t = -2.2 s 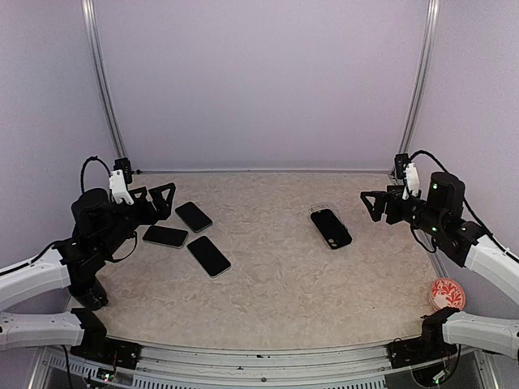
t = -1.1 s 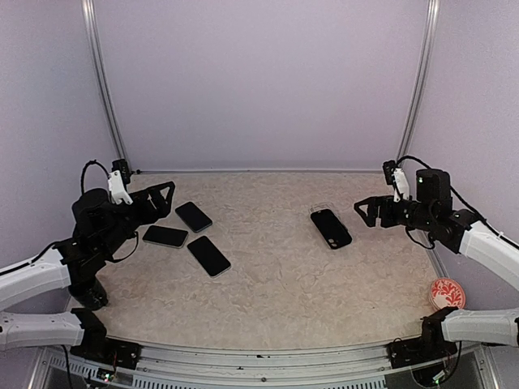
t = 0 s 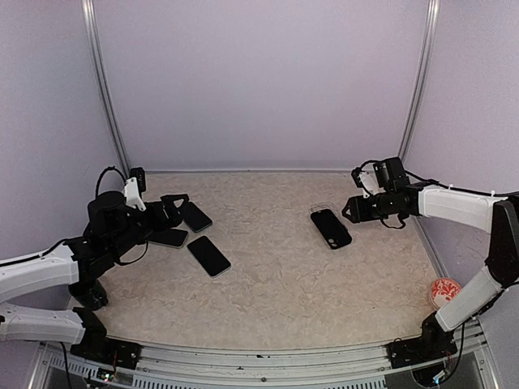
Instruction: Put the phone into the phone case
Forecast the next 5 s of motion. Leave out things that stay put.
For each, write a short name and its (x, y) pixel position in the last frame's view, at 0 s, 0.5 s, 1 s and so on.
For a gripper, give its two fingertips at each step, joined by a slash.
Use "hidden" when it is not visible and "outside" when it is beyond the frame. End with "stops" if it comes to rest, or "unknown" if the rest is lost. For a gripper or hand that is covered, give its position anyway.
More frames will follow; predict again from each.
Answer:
black phone case: (331, 229) (331, 229) (331, 229) (329, 229) (320, 224) (301, 212) (286, 207) (272, 210) (267, 217) (265, 225) (269, 238)
robot's left gripper: (163, 204)/(187, 197) (168, 208)/(192, 202) (171, 210)/(195, 204) (175, 212)/(200, 207) (187, 210)/(210, 205) (213, 219)/(231, 218) (242, 230)/(254, 227) (254, 216)/(265, 212) (261, 218)/(265, 216) (263, 220)/(265, 219) (266, 232)/(268, 232)
robot's right gripper: (343, 213)/(356, 211) (339, 220)/(348, 218) (339, 229)/(346, 228) (342, 227)/(342, 227) (335, 221)/(335, 221) (313, 213)/(314, 212) (301, 203)/(302, 203) (289, 210)/(290, 210) (282, 219)/(283, 219) (281, 222)/(284, 220) (279, 224)/(300, 211)

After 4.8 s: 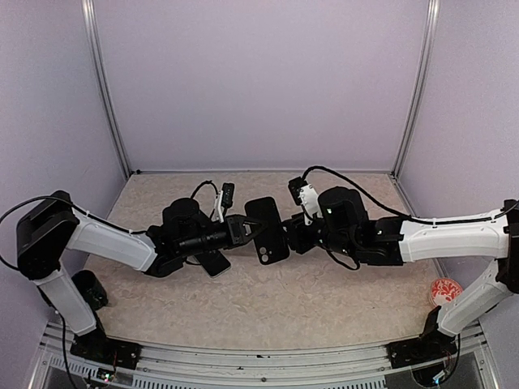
black phone case: (267, 230) (272, 248) (267, 264) (264, 271) (263, 272) (263, 265) (271, 240) (273, 228) (274, 230) (274, 236) (274, 241)
robot's left gripper: (264, 226)/(267, 225) (273, 238)/(275, 238) (271, 254)/(272, 255) (269, 262)/(270, 263) (269, 263)/(270, 265) (264, 254)/(266, 258) (230, 215)/(235, 217) (226, 221)/(233, 222) (225, 224)/(232, 225) stops
robot's right gripper: (277, 226)/(293, 219) (279, 218)/(297, 202) (285, 239)/(294, 221) (281, 256)/(285, 244) (279, 261)/(280, 258) (280, 252)/(280, 251) (288, 230)/(289, 229) (288, 224)/(290, 225) (285, 231)/(290, 233) (279, 238)/(291, 242) (283, 244)/(300, 247)

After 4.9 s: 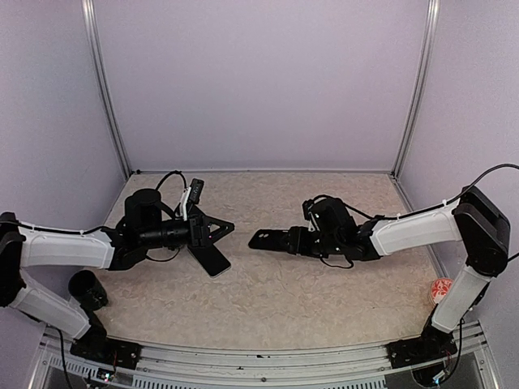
robot's left gripper: (226, 226)/(233, 227) (226, 225)/(233, 226) (227, 227)/(238, 229) (227, 227)/(240, 229) (229, 229)/(243, 232) (231, 232)/(244, 234) stops
robot's right gripper: (281, 242)/(298, 245) (291, 243)/(316, 242) (310, 228)/(340, 221) (318, 230)/(346, 223) (319, 231)/(343, 224) (320, 230)/(342, 224) (321, 209)/(343, 205) (315, 222)/(343, 215) (317, 225)/(343, 218) stops

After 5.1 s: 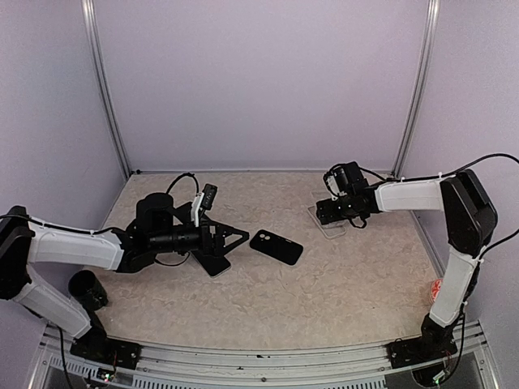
clear case with white ring: (329, 210) (316, 201) (299, 222) (284, 246) (273, 270) (274, 272) (274, 274) (273, 272) (269, 265) stops
robot's left gripper: (233, 230)/(248, 236) (234, 218)/(248, 238) (233, 217)/(247, 252) (238, 222)/(249, 263) (248, 239)/(253, 270) (256, 255)/(257, 273) (256, 267)/(256, 274) (256, 269)/(256, 274) (253, 265)/(253, 269) (253, 267)/(253, 270) (253, 260)/(254, 264)
robot's right gripper: (319, 214)/(341, 209) (311, 203)/(330, 198) (298, 235)/(311, 226) (289, 262)/(297, 250) (281, 285)/(285, 271) (280, 286)/(283, 271) (280, 286)/(283, 272) (278, 275)/(283, 258) (286, 261)/(291, 243) (287, 261)/(290, 244) (285, 262)/(287, 252)

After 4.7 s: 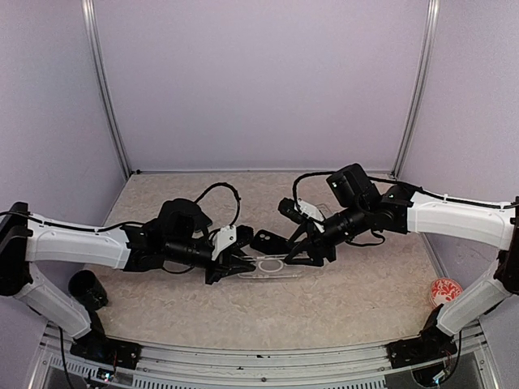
clear case with white ring: (270, 265) (269, 262) (268, 255) (276, 233) (282, 212) (282, 215) (285, 222) (285, 224) hidden hidden hidden
robot's left gripper: (254, 265)/(254, 268) (253, 260)/(253, 263) (251, 243)/(255, 263) (217, 198)/(235, 225) (205, 203)/(227, 220) (188, 203)/(215, 213) (186, 204)/(213, 212) (184, 208)/(211, 214) (158, 206)/(186, 202) (150, 210)/(179, 202) (149, 212)/(178, 204)
robot's right gripper: (286, 261)/(289, 245) (285, 259)/(285, 255) (284, 254)/(285, 252) (295, 218)/(297, 217) (293, 213)/(295, 213) (291, 214)/(293, 213) (291, 215)/(299, 214) (290, 214)/(304, 210) (259, 231)/(278, 215) (228, 255)/(248, 232) (208, 259)/(231, 238)

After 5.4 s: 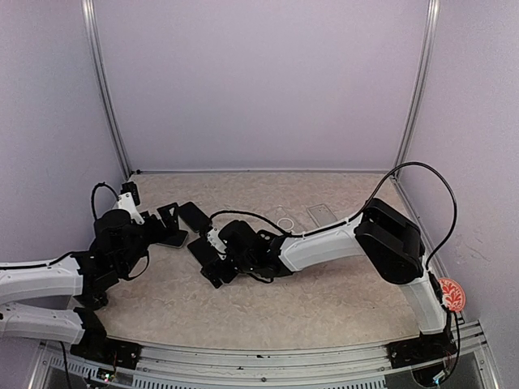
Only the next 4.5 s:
black smartphone: (208, 256) (208, 256) (208, 256) (209, 257) (215, 260) (220, 263) stops
robot's left gripper: (148, 213)/(176, 205) (148, 213)/(175, 204) (148, 215)/(176, 206) (148, 215)/(176, 206) (151, 217)/(178, 208) (163, 221)/(191, 215) stops
robot's right gripper: (203, 272)/(226, 251) (205, 275)/(228, 256) (206, 273)/(226, 257) (208, 272)/(226, 257) (215, 275)/(232, 257) (228, 275)/(244, 255) (213, 264)/(233, 240) (216, 278)/(235, 255) (213, 276)/(234, 254) (213, 273)/(232, 255)

